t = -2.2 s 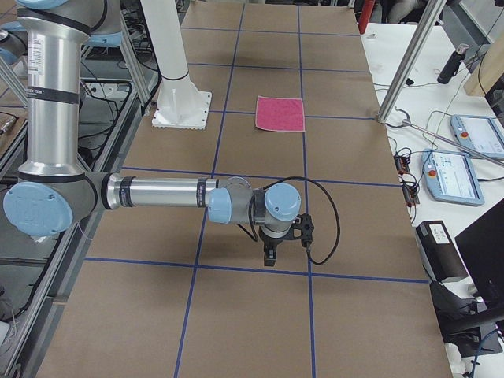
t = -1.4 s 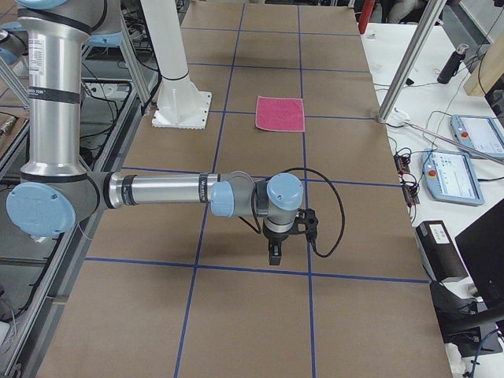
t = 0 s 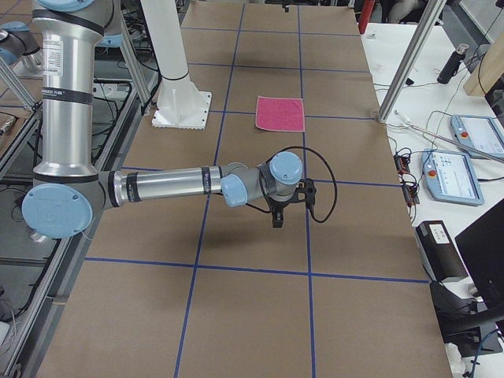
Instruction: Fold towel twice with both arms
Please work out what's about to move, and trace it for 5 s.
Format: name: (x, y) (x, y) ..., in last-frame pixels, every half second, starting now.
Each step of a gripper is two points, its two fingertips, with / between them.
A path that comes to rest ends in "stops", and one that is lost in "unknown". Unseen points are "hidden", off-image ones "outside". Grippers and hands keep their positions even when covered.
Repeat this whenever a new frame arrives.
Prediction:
robot's left gripper: (283, 6)/(285, 10) (283, 26)/(288, 29) (278, 48)/(284, 52) (268, 67)/(275, 72) (262, 76)/(268, 80) stops
robot's right gripper: (275, 198)/(276, 222) (280, 157)/(277, 177) (277, 127)/(271, 144) (267, 113)/(259, 128) (263, 116)/(255, 128) (262, 119)/(254, 130) (260, 121)/(254, 129) (259, 122)/(254, 128) stops

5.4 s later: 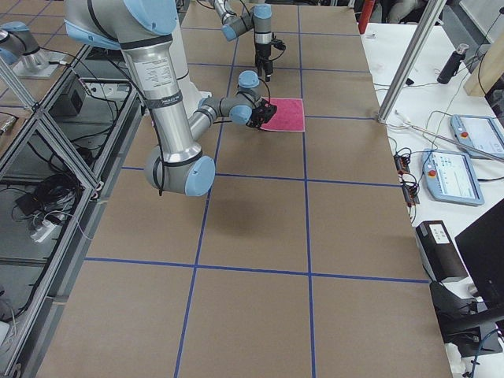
robot's left gripper: (260, 76)/(267, 81) (260, 76)/(268, 81) (261, 77)/(268, 82) (258, 86)/(264, 91) (259, 93)/(261, 95) (259, 94)/(260, 95) (257, 95)/(259, 96) (257, 95)/(258, 96) (256, 96)/(256, 96) (253, 94)/(253, 94) (251, 91)/(251, 91)
robot's right gripper: (259, 125)/(258, 127) (259, 125)/(258, 126) (258, 124)/(258, 124) (258, 124)/(258, 124) (257, 123)/(257, 123) (257, 123)/(257, 123) (257, 123)/(257, 123) (257, 123)/(257, 123) (257, 123)/(257, 123) (255, 122)/(255, 122) (250, 119)/(250, 119)

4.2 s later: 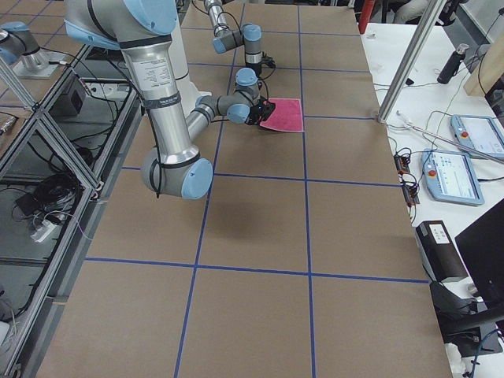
pink and grey towel: (280, 113) (276, 113) (273, 113) (270, 114) (268, 115) (271, 117) (274, 117) (275, 117) stops
robot's left gripper: (255, 96)/(255, 96) (252, 92)/(252, 92) (250, 91)/(250, 91) (245, 93)/(245, 93) (249, 92)/(249, 92) (261, 90)/(261, 90) (269, 93)/(269, 93) (275, 94)/(275, 94) (279, 95)/(279, 95) stops
robot's right gripper: (257, 123)/(257, 123) (254, 121)/(254, 121) (247, 119)/(247, 119) (243, 119)/(243, 119) (244, 120)/(244, 120) (254, 120)/(254, 120) (270, 122)/(270, 122) (277, 123)/(277, 123) (277, 125)/(277, 125) (280, 125)/(280, 125) (284, 126)/(284, 126)

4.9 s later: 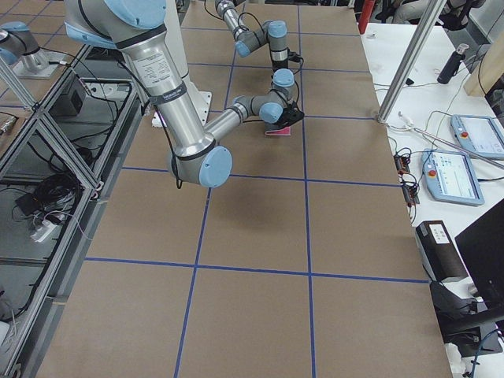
robot's left gripper: (283, 94)/(283, 94) (283, 94)/(283, 95) (284, 95)/(284, 95) (287, 93)/(287, 93) (289, 92)/(289, 92) (291, 94)/(291, 94) (291, 94)/(292, 95) (292, 92)/(299, 94) (296, 89)/(303, 90) stops
robot's right gripper: (284, 126)/(284, 126) (285, 127)/(285, 127) (287, 128)/(287, 128) (287, 128)/(287, 128) (287, 128)/(287, 128) (287, 128)/(287, 128) (288, 128)/(287, 129) (294, 124)/(282, 130) (292, 119)/(276, 128) (282, 122)/(265, 128) (274, 124)/(258, 131)

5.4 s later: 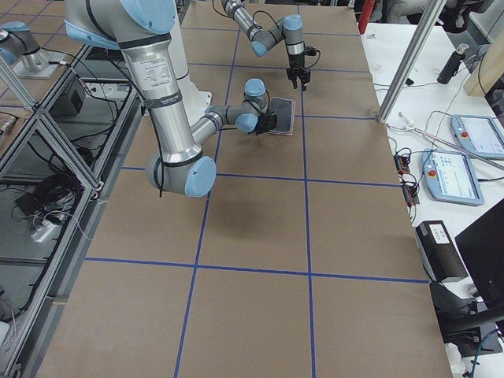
pink and grey towel: (281, 116) (281, 116) (281, 116) (280, 117) (279, 117) (273, 116) (265, 115) (256, 114) stops
robot's left gripper: (296, 87)/(304, 89) (296, 87)/(304, 89) (296, 87)/(304, 89) (295, 87)/(304, 89) (295, 87)/(304, 89) (295, 87)/(304, 89) (295, 87)/(304, 88) (293, 87)/(302, 89) (283, 90)/(290, 92) (273, 98)/(278, 100) (269, 101)/(273, 103)
robot's right gripper: (271, 127)/(257, 133) (271, 128)/(258, 133) (271, 128)/(260, 132) (266, 130)/(266, 130) (267, 126)/(267, 126) (260, 119)/(260, 119) (241, 110)/(241, 110) (237, 103)/(236, 104) (262, 101)/(251, 105) (276, 102)/(259, 110) (277, 103)/(260, 111)

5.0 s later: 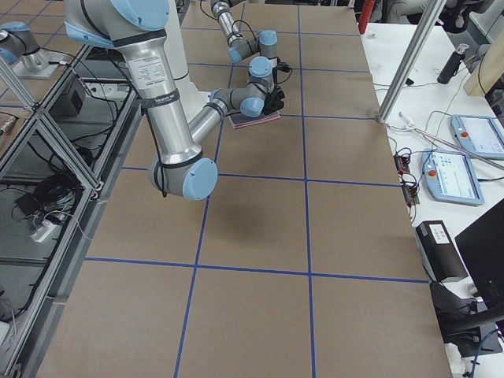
pink and grey towel: (254, 114) (260, 113) (267, 112) (272, 112) (276, 113) stops
robot's left gripper: (269, 101)/(273, 103) (271, 103)/(271, 103) (278, 100)/(278, 100) (297, 103)/(297, 103) (300, 96)/(305, 98) (281, 87)/(291, 88) (263, 95)/(271, 97) (256, 100)/(262, 103) (258, 102)/(261, 104) (259, 102)/(260, 102) (256, 97)/(256, 97)
robot's right gripper: (277, 103)/(260, 111) (278, 103)/(260, 111) (280, 103)/(263, 111) (284, 106)/(267, 115) (286, 107)/(269, 116) (289, 106)/(272, 115) stops

